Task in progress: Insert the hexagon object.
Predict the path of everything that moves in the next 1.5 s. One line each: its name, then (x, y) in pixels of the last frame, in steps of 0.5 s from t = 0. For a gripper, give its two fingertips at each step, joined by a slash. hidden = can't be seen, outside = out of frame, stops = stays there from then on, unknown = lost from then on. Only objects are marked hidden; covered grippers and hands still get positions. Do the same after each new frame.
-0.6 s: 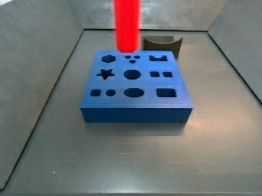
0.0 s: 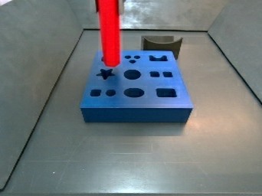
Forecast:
red hexagonal peg: (110, 30) (100, 31) (105, 31) (110, 42)
robot gripper: (97, 11)/(121, 14) (89, 15)/(109, 18) (95, 16)/(113, 20) (101, 28)/(118, 33)

